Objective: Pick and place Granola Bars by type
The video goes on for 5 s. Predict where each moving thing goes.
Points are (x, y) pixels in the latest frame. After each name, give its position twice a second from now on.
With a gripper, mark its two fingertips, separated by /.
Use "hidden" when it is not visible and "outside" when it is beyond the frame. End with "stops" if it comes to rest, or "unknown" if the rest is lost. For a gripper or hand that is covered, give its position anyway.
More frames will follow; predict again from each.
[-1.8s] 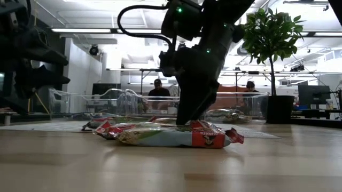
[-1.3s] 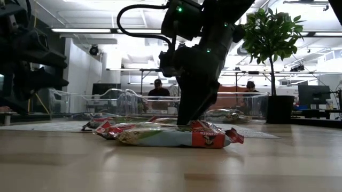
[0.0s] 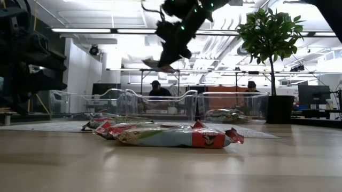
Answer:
red and blue granola bar: (159, 66) (169, 102) (174, 117) stops
red and blue granola bar: (118, 123) (118, 123) (118, 123) (118, 123) (118, 123) (118, 123) (118, 123) (118, 123) (118, 122) (123, 108) (141, 78)
robot's right gripper: (158, 67)/(159, 68) (173, 88)/(174, 88) (141, 52)/(143, 57) (131, 54)/(131, 60) (120, 91)/(118, 95) (124, 113)/(122, 114) (122, 109)/(120, 112) (121, 126)/(119, 127) (122, 129)/(121, 127) (121, 113)/(123, 113) (143, 79)/(146, 78)

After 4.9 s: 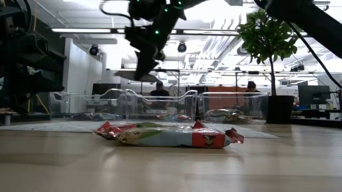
red and blue granola bar: (136, 76) (159, 87) (153, 111) (150, 116) stops
red and green granola bar: (151, 131) (151, 131) (151, 131) (151, 131) (150, 131) (145, 131) (140, 132) (139, 132) (139, 133) (139, 133) (124, 110)
robot's left gripper: (60, 85)/(58, 67) (60, 85)/(58, 67) (60, 85)/(59, 67) (59, 86)/(57, 68) (54, 87)/(50, 69) (48, 89)/(42, 71) stops
robot's right gripper: (136, 80)/(138, 80) (165, 87)/(168, 86) (157, 83)/(162, 86) (134, 65)/(135, 71) (135, 105)/(141, 107) (142, 122)/(151, 126) (134, 92)/(141, 102) (148, 124)/(152, 127) (151, 142)/(155, 142) (150, 143)/(153, 140) (141, 129)/(143, 129)

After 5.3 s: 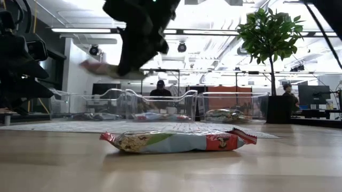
red and green granola bar: (114, 70) (150, 91) (172, 107) (172, 115) (172, 116) (172, 116) (172, 116) (172, 116) (172, 116) (172, 116) hidden
red and blue Quaker granola bar: (178, 141) (178, 141) (178, 141) (178, 141) (178, 141) (178, 141) (173, 141) (169, 141) stops
robot's left gripper: (47, 91)/(42, 73) (47, 91)/(42, 73) (47, 91)/(42, 72) (47, 92)/(42, 74) (47, 92)/(42, 74) (42, 94)/(36, 75) (40, 95)/(34, 75) stops
robot's right gripper: (121, 78)/(124, 78) (159, 76)/(162, 76) (167, 87)/(172, 87) (125, 45)/(128, 51) (126, 41)/(128, 50) (165, 102)/(165, 112) (183, 126)/(180, 134) (174, 109)/(172, 128) (166, 123)/(160, 130) (160, 133)/(152, 130) (170, 160)/(163, 152)

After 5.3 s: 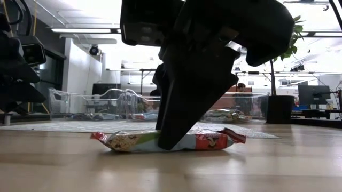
red and blue Quaker granola bar: (168, 141) (163, 119) (166, 94) (170, 69) (171, 89) (173, 115) stops
robot's left gripper: (39, 96)/(32, 77) (39, 96)/(33, 77) (40, 96)/(35, 77) (47, 94)/(43, 75) (52, 89)/(48, 70) (94, 68)/(90, 53) (95, 93)/(90, 83) (96, 90)/(92, 80) (96, 67)/(92, 58) (90, 55)/(90, 55) (95, 48)/(95, 48)
robot's right gripper: (169, 160)/(164, 153) (156, 131)/(156, 129) (142, 55)/(145, 56) (166, 70)/(168, 70) (164, 74)/(168, 75) (156, 64)/(158, 67) (175, 40)/(176, 46) (210, 1)/(210, 7) (244, 29)/(244, 30) (249, 49)/(249, 49) (256, 43)/(256, 43)

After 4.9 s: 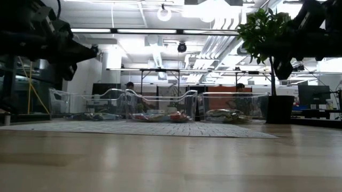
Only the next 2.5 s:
robot's left gripper: (95, 51)/(95, 51) (91, 39)/(91, 39) (89, 47)/(89, 47) stops
robot's right gripper: (254, 49)/(254, 49) (263, 37)/(263, 37) (265, 50)/(265, 50) stops

